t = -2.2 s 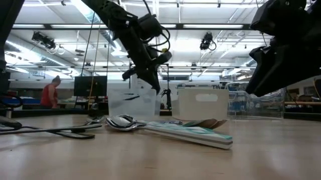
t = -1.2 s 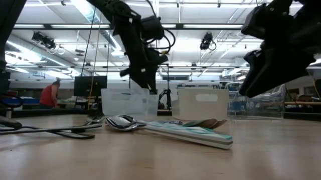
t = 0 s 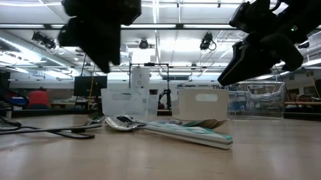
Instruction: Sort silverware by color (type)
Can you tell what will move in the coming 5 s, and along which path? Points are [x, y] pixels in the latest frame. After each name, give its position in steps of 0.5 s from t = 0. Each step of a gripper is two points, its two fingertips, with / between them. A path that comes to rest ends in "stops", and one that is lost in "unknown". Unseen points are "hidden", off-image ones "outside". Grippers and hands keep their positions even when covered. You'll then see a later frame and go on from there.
silver spoon: [35, 131] [35, 131] [35, 131] [35, 131] [37, 131] [43, 109] [58, 69] [81, 60] [101, 67] [121, 73] [132, 84]
robot's left gripper: [107, 73]/[117, 66] [70, 90]/[83, 85] [32, 106]/[47, 103] outside/[4, 137] outside [24, 122]/[25, 122] [71, 65]/[72, 65] [100, 60]/[100, 60] [120, 61]/[120, 61] [134, 69]/[135, 69] [131, 86]/[131, 86]
robot's right gripper: [221, 84]/[218, 82] [207, 80]/[205, 78] [202, 80]/[200, 79] [199, 76]/[197, 76] [200, 77]/[198, 76] [203, 79]/[200, 79] [211, 81]/[207, 81] [225, 92]/[220, 92] [233, 88]/[227, 88] [240, 87]/[232, 87] [240, 88]/[232, 88]

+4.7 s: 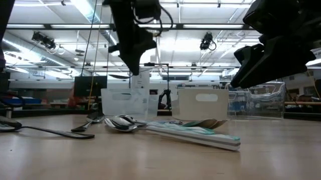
silver spoon: [129, 75] [134, 90] [131, 98] [127, 104] [123, 111] stops
robot's left gripper: [136, 74]/[136, 74] [132, 91]/[132, 91] [134, 91]/[135, 91] [128, 92]/[129, 92] [126, 92]/[131, 93] [134, 75]/[139, 75] [133, 57]/[137, 53] [115, 67]/[116, 64] [96, 95]/[92, 93] [63, 113]/[50, 116] [40, 124]/[20, 130]
robot's right gripper: [240, 87]/[232, 87] [241, 90]/[233, 90] [244, 91]/[236, 90] [245, 89]/[237, 89] [242, 87]/[234, 86] [226, 83]/[219, 82] [219, 81]/[212, 80] [219, 78]/[212, 78] [232, 90]/[225, 90] [238, 87]/[231, 88] [234, 84]/[227, 84]

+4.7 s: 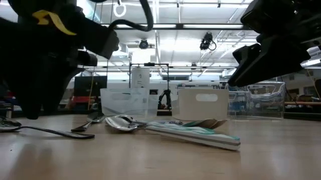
silver spoon: [39, 129] [45, 128] [50, 127] [58, 118] [85, 92] [117, 72] [132, 70] [133, 83] [126, 102] [122, 111] [122, 111]
silver spoon: [90, 123] [94, 123] [99, 122] [102, 122] stops
robot's left gripper: [48, 115]/[31, 119] [40, 125]/[21, 131] [33, 136]/[27, 138] [43, 119]/[42, 119] [78, 100]/[78, 100] [122, 69]/[122, 69] [140, 67]/[141, 67] [134, 83]/[134, 83] [126, 91]/[129, 91] [142, 83]/[148, 83] [156, 68]/[160, 64]
robot's right gripper: [235, 86]/[229, 86] [233, 83]/[226, 83] [231, 83]/[225, 83] [222, 78]/[216, 78] [219, 73]/[211, 74] [225, 71]/[217, 74] [238, 69]/[230, 72] [250, 74]/[241, 78] [257, 74]/[248, 78] [249, 80]/[242, 82] [230, 91]/[225, 92]

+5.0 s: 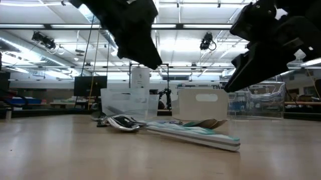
silver spoon: [102, 122] [102, 122] [102, 122] [102, 122] [102, 122] [100, 122] [98, 122] stops
spoon with purple patterned handle: [187, 123] [187, 123] [187, 123] [187, 123] [189, 123] [193, 116] [198, 104] [203, 93] [206, 62] [217, 68] [227, 75]
robot's left gripper: [156, 68]/[160, 64] [133, 63]/[137, 61] [137, 62]/[140, 62] [125, 80]/[125, 82] [115, 70]/[114, 71] [108, 73]/[107, 72] [116, 71]/[117, 73] [122, 63]/[122, 62] [110, 60]/[109, 55] [114, 62]/[113, 58] [125, 67]/[125, 68]
robot's right gripper: [230, 91]/[225, 92] [211, 75]/[209, 78] [197, 79]/[197, 82] [166, 102]/[169, 102] [174, 125]/[178, 123] [182, 129]/[184, 128] [183, 127]/[184, 127] [196, 94]/[196, 95] [198, 64]/[198, 65] [211, 64]/[212, 65] [229, 77]/[230, 77]

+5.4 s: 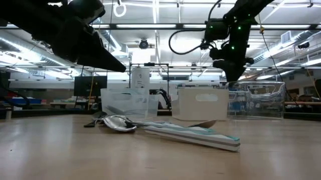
spoon with purple patterned handle: [231, 84] [202, 78] [203, 102] hidden hidden hidden hidden hidden hidden hidden hidden
spoon with teal and white handle: [172, 134] [172, 134] [172, 134] [172, 134] [172, 134] [172, 134] [172, 134] [172, 134] [174, 133] [185, 130] [197, 127]
fork with teal and white handle: [165, 126] [165, 126] [165, 126] [165, 126] [165, 126] [165, 126] [165, 126] [165, 126] [165, 126] [170, 125] [175, 125]
robot's left gripper: [124, 69]/[125, 70] [117, 69]/[119, 65] [113, 69]/[114, 64] [130, 51]/[130, 50] [136, 57]/[138, 59] [144, 62]/[141, 62] [137, 56]/[132, 51] [123, 60]/[115, 57] [106, 81]/[97, 81] [84, 70]/[71, 65] [85, 69]/[72, 64]
robot's right gripper: [230, 87]/[231, 86] [196, 79]/[198, 80] [195, 104]/[197, 104] [193, 102]/[199, 104] [189, 82]/[197, 86] [187, 74]/[195, 80] [186, 73]/[193, 79] [165, 69]/[174, 77] [156, 59]/[168, 70] [158, 118]/[171, 118] [206, 130]/[209, 124]

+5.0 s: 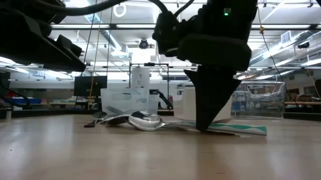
spoon with teal and white handle: [197, 127] [199, 127] [201, 128] [202, 129] [200, 129] [193, 101] [193, 71] [210, 65] [232, 72] [246, 88] [249, 99]
robot's left gripper: [85, 69]/[72, 64] [82, 73]/[70, 67] [71, 71]/[55, 63] [65, 70]/[49, 61] [53, 68]/[34, 55] [63, 64]/[50, 53] [78, 67]/[71, 56] [80, 67]/[74, 58] [80, 69]/[75, 61] [93, 67]/[90, 63] [103, 69]/[102, 66]
robot's right gripper: [206, 130]/[209, 124] [224, 111]/[221, 107] [264, 141]/[252, 133] [269, 140]/[262, 137] [263, 138]/[261, 137] [233, 97]/[231, 97] [219, 66]/[219, 66] [232, 68]/[233, 68] [250, 74]/[251, 74] [260, 85]/[261, 85] [257, 100]/[258, 100]

